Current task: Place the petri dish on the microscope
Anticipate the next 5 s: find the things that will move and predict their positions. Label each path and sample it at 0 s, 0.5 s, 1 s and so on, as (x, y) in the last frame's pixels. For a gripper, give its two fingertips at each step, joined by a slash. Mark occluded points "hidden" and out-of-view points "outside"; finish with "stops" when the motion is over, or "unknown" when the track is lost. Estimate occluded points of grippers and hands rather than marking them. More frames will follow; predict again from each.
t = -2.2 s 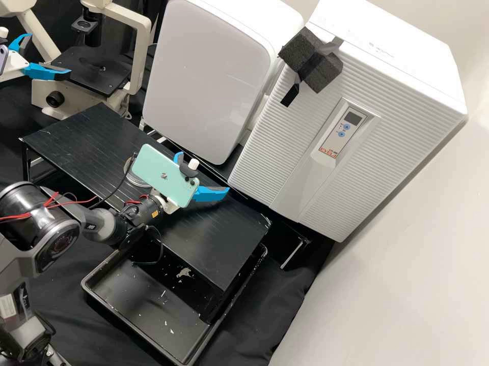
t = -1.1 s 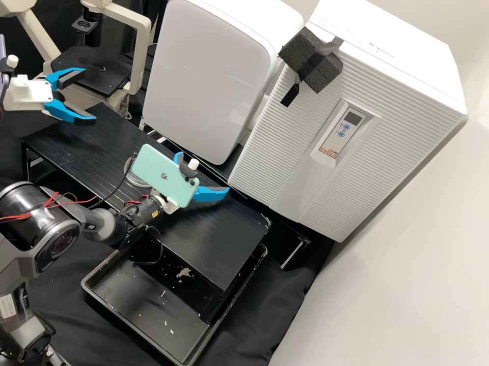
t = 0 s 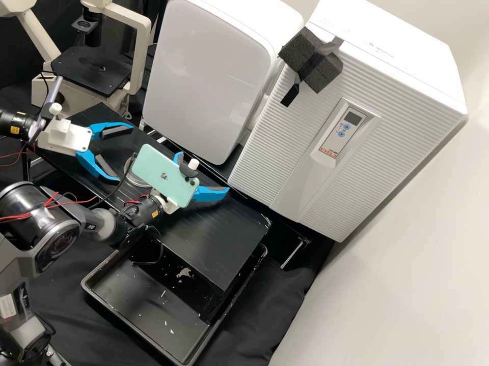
clear petri dish base: (142, 173) (142, 173) (142, 173) (142, 173) (142, 173) (143, 173) (142, 173) (135, 164) (123, 147) (118, 140) (118, 140)
clear petri dish lid: (142, 171) (142, 171) (142, 171) (142, 171) (142, 171) (143, 171) (142, 170) (136, 161) (120, 131) (109, 109) (115, 123)
left gripper: (120, 180)/(134, 127) (132, 190)/(147, 140) (136, 191)/(149, 145) (138, 191)/(150, 146) (140, 191)/(151, 147) (142, 189)/(151, 152) (143, 188)/(151, 154) (133, 176)/(143, 144) (120, 143)/(122, 114) (113, 119)/(107, 91) (118, 134)/(115, 105)

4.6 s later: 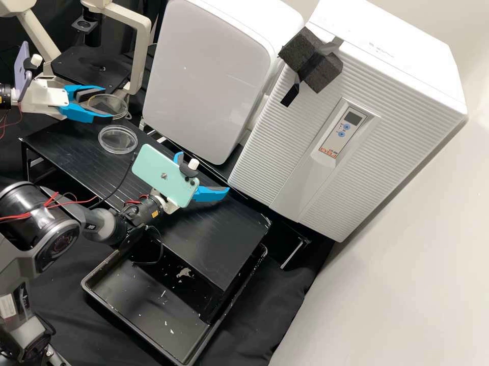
clear petri dish lid: (108, 107) (116, 127) (119, 133) (119, 129) (117, 130) (115, 132) stops
left gripper: (112, 117)/(105, 89) (120, 138)/(117, 109) (123, 144)/(120, 114) (123, 140)/(119, 111) (121, 140)/(117, 112) (119, 141)/(115, 113) (117, 147)/(114, 113) (116, 151)/(114, 113) (117, 153)/(115, 114) stops

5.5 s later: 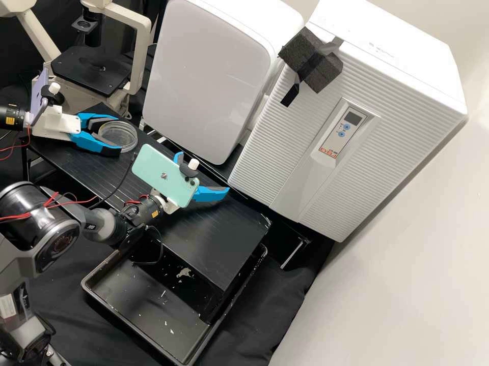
clear petri dish lid: (118, 135) (112, 118) (112, 117) (117, 127) (115, 123) (115, 121) (116, 126) (116, 130) stops
left gripper: (121, 148)/(118, 119) (117, 130)/(109, 103) (117, 129)/(109, 102) (121, 136)/(116, 111) (120, 134)/(114, 108) (119, 133)/(114, 107) (120, 138)/(115, 111) (120, 141)/(115, 114) (118, 142)/(114, 115) (117, 143)/(113, 115) (115, 146)/(111, 113)

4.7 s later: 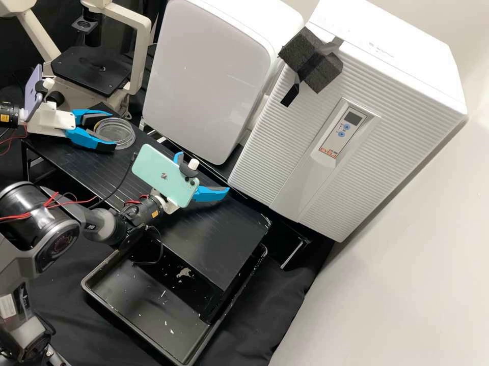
clear petri dish base: (116, 135) (116, 135) (118, 137) (118, 137) (118, 137) (118, 137) (118, 138) (119, 139) (116, 132) (111, 123) (102, 112)
clear petri dish lid: (113, 131) (113, 131) (118, 135) (118, 135) (118, 135) (118, 135) (118, 136) (119, 136) (116, 129) (111, 120) (102, 109)
left gripper: (116, 143)/(112, 114) (115, 148)/(110, 111) (121, 157)/(116, 116) (121, 156)/(116, 115) (121, 156)/(116, 115) (121, 155)/(115, 114) (123, 152)/(118, 117) (124, 149)/(120, 119) (121, 141)/(116, 112) (118, 131)/(109, 103) (110, 120)/(99, 94)

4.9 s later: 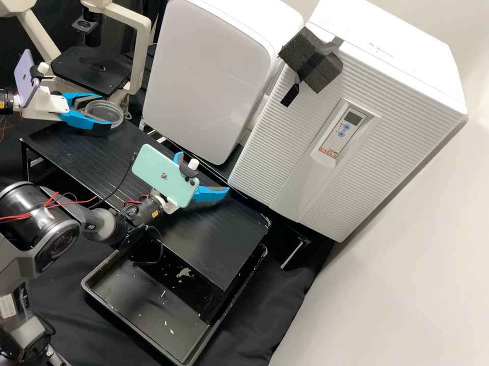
clear petri dish base: (104, 115) (92, 101) (97, 108) (93, 91) (89, 75) (90, 66) (93, 65) stops
clear petri dish lid: (104, 112) (92, 98) (97, 104) (93, 88) (89, 72) (90, 63) (93, 62) stops
left gripper: (112, 124)/(102, 96) (102, 108)/(89, 84) (106, 113)/(95, 89) (104, 96)/(88, 74) (102, 80)/(82, 58) (103, 71)/(81, 49) (106, 70)/(84, 49) (108, 70)/(85, 48) (109, 70)/(86, 47) (104, 75)/(70, 45) (76, 73)/(40, 40)

